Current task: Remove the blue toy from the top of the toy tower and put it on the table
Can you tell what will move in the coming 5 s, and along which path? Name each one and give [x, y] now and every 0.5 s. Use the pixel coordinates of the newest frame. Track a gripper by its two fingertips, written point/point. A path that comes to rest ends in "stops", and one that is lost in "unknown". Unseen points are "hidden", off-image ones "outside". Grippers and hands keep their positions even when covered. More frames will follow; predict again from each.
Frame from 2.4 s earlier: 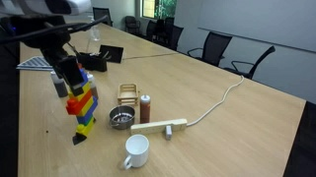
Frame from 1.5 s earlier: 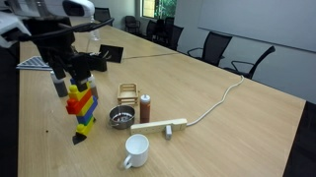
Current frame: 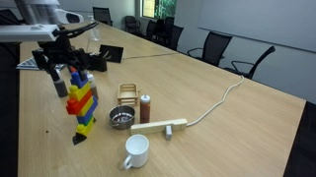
gripper: [84, 80]/[59, 81] [91, 79]/[68, 82] [93, 78]/[70, 80] [93, 82]/[70, 83] [92, 85]/[69, 86] [89, 88]/[74, 89] [86, 89]/[77, 89] [86, 89]/[77, 89] [87, 88]/[78, 88] stops

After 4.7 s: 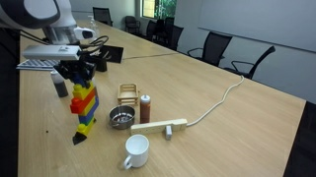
gripper: [88, 88]/[80, 88] [89, 87]/[80, 87] [89, 84]/[80, 84] [89, 81]/[80, 81] [91, 81]/[78, 81] [95, 79]/[73, 79] [95, 79]/[73, 79] [92, 83]/[69, 82] [90, 84]/[70, 84] [85, 86]/[76, 85] [84, 85]/[75, 85]

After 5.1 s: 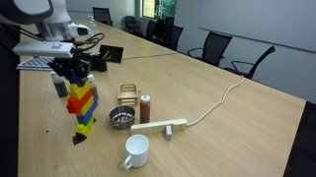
blue toy block: [78, 77] [79, 77] [79, 74] [77, 70] [66, 67] [40, 81] [34, 102] [46, 110] [44, 113] [42, 115] [44, 116]
gripper: [83, 85]/[75, 85] [84, 85]/[75, 85] [85, 81]/[76, 81] [85, 78]/[77, 78] [75, 69]/[66, 70] [45, 89]/[35, 89] [41, 108]/[30, 108] [53, 116]/[43, 117] [51, 117]/[41, 119] [48, 119]/[39, 121] [49, 119]/[38, 121]

